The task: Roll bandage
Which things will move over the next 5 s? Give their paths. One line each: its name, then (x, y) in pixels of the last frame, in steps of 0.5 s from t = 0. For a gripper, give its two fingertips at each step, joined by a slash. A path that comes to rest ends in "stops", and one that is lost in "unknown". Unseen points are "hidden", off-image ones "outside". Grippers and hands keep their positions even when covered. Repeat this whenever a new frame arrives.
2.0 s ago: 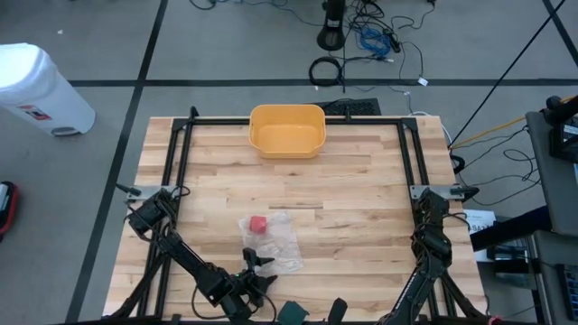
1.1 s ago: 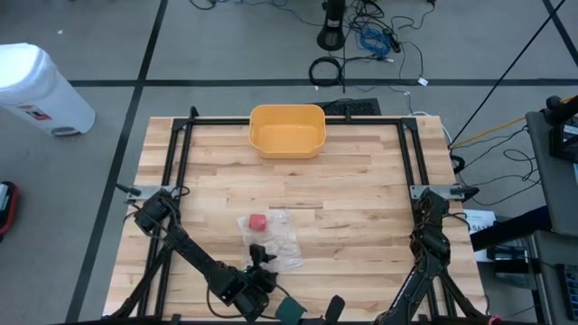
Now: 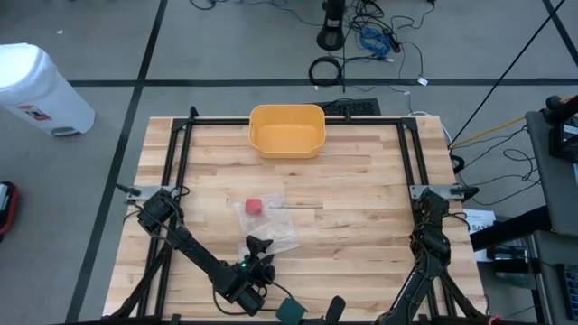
clear plastic bag: (266, 226) (261, 213) (257, 201) (255, 191) (253, 183) (253, 182) (260, 196) (278, 223) (292, 240) stops
red bandage roll: (254, 206) (250, 193) (247, 183) (244, 174) (244, 167) (246, 166) (253, 186) (274, 221) (290, 243) (293, 248) (295, 244)
robot's left gripper: (272, 240)/(273, 253) (267, 225)/(268, 238) (261, 212)/(263, 224) (257, 200)/(259, 212) (256, 192)/(257, 201) (254, 189)/(254, 191) (252, 203)/(252, 203) (257, 221)/(257, 221) (268, 237)/(268, 237) (270, 242)/(270, 242) (270, 237)/(270, 237)
robot's right gripper: (287, 321)/(288, 319) (287, 321)/(288, 319) (287, 321)/(288, 319) (287, 321)/(288, 319) (287, 322)/(288, 320) outside/(291, 323) outside outside/(297, 323) (286, 309)/(287, 307) (284, 306)/(284, 304) (283, 284)/(284, 283)

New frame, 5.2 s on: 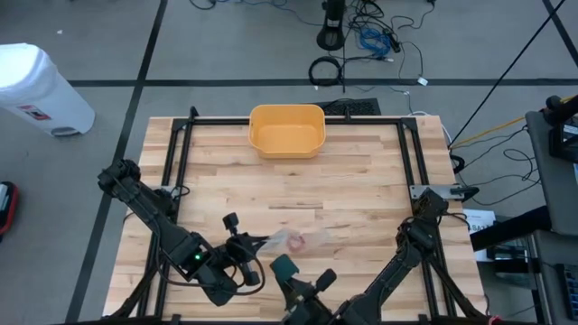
clear plastic bag: (296, 240) (296, 238) (296, 236) (291, 237) (286, 241) (279, 254) (275, 257) (276, 260) stops
red bandage roll: (296, 243) (295, 240) (294, 237) (286, 237) (280, 241) (278, 256) (279, 255) (281, 254) stops
robot's left gripper: (270, 237)/(270, 237) (271, 235)/(271, 235) (269, 237)/(269, 237) (268, 239)/(268, 239) (264, 233)/(264, 233) (266, 246)/(266, 246) (267, 248)/(268, 258) (264, 257)/(264, 270) (263, 257)/(263, 271) (261, 253)/(260, 267) (257, 255)/(257, 261)
robot's right gripper: (278, 275)/(280, 274) (272, 262)/(273, 261) (268, 253)/(269, 252) (271, 263)/(272, 262) (286, 297)/(287, 295) (303, 320)/(304, 318) stops

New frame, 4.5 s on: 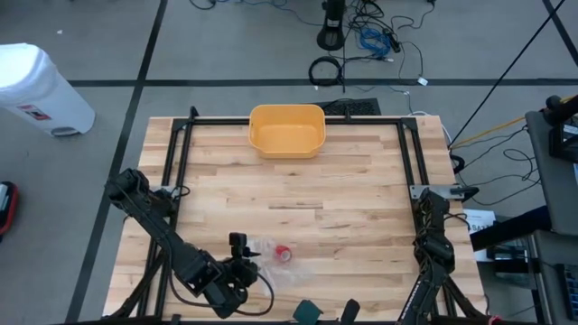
clear plastic bag: (278, 265) (277, 262) (284, 270) (283, 247) (292, 251) (302, 267) (306, 272) (310, 276) (315, 274) (316, 270) (315, 266)
red bandage roll: (283, 253) (283, 251) (293, 269) (292, 250) (301, 249) (318, 262) (325, 264) (327, 263) (328, 256) (324, 248) (321, 242)
robot's left gripper: (261, 253)/(260, 267) (257, 255)/(257, 261) (262, 261)/(262, 261) (279, 237)/(279, 237) (273, 239)/(273, 240) (272, 248)/(274, 256) (282, 261)/(280, 271) (288, 277)/(288, 278) (289, 278)/(289, 278) (289, 289)/(289, 289) (291, 274)/(290, 282)
robot's right gripper: (304, 323)/(304, 321) (304, 323)/(304, 321) (301, 319)/(302, 317) (289, 301)/(290, 300) (293, 307)/(294, 306) (301, 319)/(302, 317) outside outside (339, 310)/(340, 309) (335, 286)/(336, 285) (333, 283)/(334, 282)

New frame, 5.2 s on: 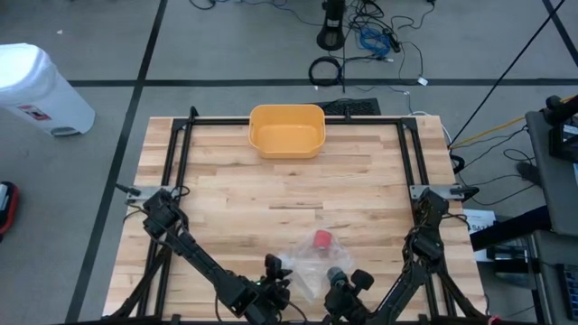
clear plastic bag: (314, 265) (318, 258) (321, 251) (330, 255) (329, 253) (328, 252) (322, 249) stops
red bandage roll: (322, 239) (327, 234) (329, 228) (338, 237) (336, 235) (333, 232) (327, 230) stops
robot's left gripper: (292, 270)/(291, 279) (296, 263)/(295, 271) (298, 261)/(298, 261) (307, 265)/(306, 265) (304, 262)/(304, 262) (303, 259)/(303, 259) (299, 259)/(299, 259) (298, 258)/(298, 258) stops
robot's right gripper: (333, 283)/(334, 282) (333, 283)/(334, 282) (328, 293)/(329, 292) (307, 299)/(307, 298) (307, 294)/(307, 292) (303, 296)/(304, 294) (311, 287)/(312, 286) (305, 293)/(306, 292) (304, 293)/(305, 291) (303, 293)/(305, 289) (302, 288)/(303, 287)

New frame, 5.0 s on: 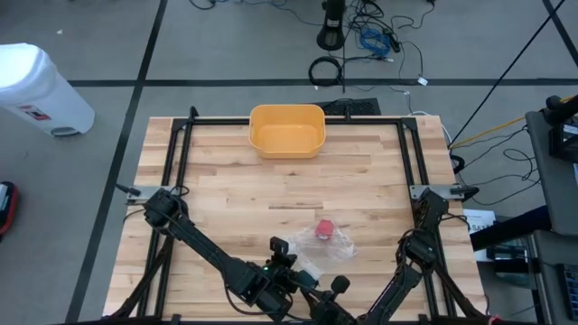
clear plastic bag: (320, 247) (320, 247) (320, 247) (317, 245) (312, 245) (309, 251) (308, 252) (303, 254) (304, 256) (306, 255) (286, 249)
red bandage roll: (324, 229) (324, 229) (324, 229) (322, 227) (318, 231) (314, 239) (313, 240) (304, 245) (306, 248) (308, 246) (286, 255)
robot's left gripper: (296, 256)/(296, 256) (296, 255)/(296, 255) (296, 254)/(296, 254) (295, 253)/(295, 253) (291, 246)/(291, 246) (284, 256)/(284, 256) (285, 255)/(285, 255) (281, 257)/(281, 257) (281, 258)/(281, 258) (282, 255)/(282, 255) (281, 233)/(281, 233)
robot's right gripper: (302, 288)/(303, 287) (301, 289)/(303, 287) (301, 288)/(302, 287) (299, 283)/(300, 282) (295, 284)/(296, 282) (293, 283)/(294, 281) (290, 283)/(291, 282) (292, 278)/(293, 277) (292, 278)/(293, 276) (292, 276)/(293, 274) (294, 286)/(295, 284)

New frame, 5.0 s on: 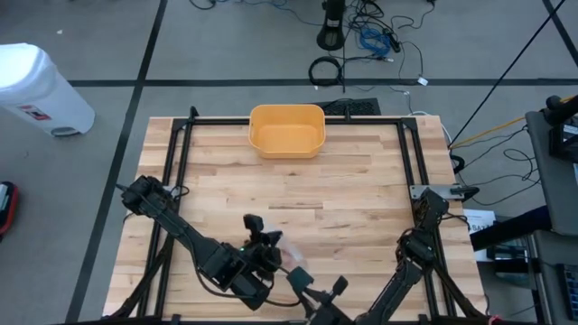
clear plastic bag: (286, 249) (287, 236) (296, 258) (298, 257) (303, 262) (304, 261) (286, 239) (288, 225) stops
red bandage roll: (286, 255) (294, 235) (305, 253) (312, 254) (313, 257) (307, 257) (275, 237) (275, 225) (274, 223) (270, 221) (272, 226)
robot's left gripper: (281, 233)/(281, 233) (281, 236)/(281, 236) (277, 249)/(278, 256) (279, 248)/(280, 257) (284, 262)/(284, 263) (282, 271)/(282, 272) (278, 258)/(278, 258) (286, 253)/(286, 253) stops
robot's right gripper: (294, 286)/(295, 284) (296, 291)/(297, 289) (310, 315)/(311, 313) (312, 317)/(313, 315) (309, 316)/(310, 314) (308, 278)/(309, 276) (302, 263)/(303, 261) (301, 286)/(302, 285) (291, 262)/(292, 261) (295, 262)/(296, 261) (296, 260)/(297, 259)

